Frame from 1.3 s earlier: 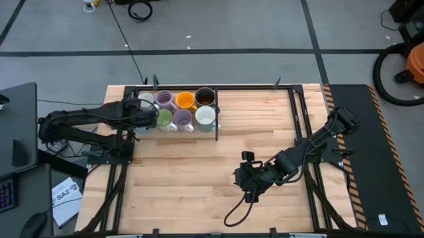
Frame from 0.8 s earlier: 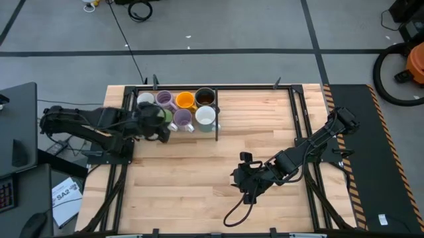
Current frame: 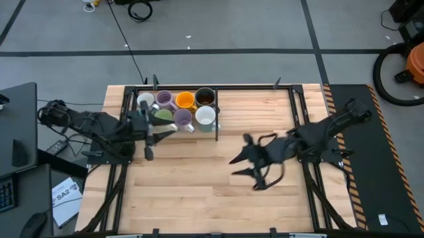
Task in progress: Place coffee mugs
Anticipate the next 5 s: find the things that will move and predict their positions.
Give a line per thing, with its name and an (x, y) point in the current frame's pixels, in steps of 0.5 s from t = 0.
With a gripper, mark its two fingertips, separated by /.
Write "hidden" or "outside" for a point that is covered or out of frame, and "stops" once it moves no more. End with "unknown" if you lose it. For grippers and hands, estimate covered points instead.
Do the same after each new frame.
robot's left gripper: (175, 122)/(177, 131) (158, 121)/(159, 129) (157, 126)/(158, 132) (155, 121)/(157, 127) (157, 117)/(159, 123) (158, 114)/(161, 119) (163, 121)/(165, 127) stops
robot's right gripper: (231, 174)/(229, 164) (262, 150)/(259, 140) (272, 145)/(269, 136) (277, 138)/(273, 130) (281, 137)/(278, 130) (289, 137)/(285, 129) (283, 140)/(279, 133) (272, 145)/(269, 138) (268, 146)/(265, 138) (266, 144)/(264, 137) (265, 142)/(264, 135)

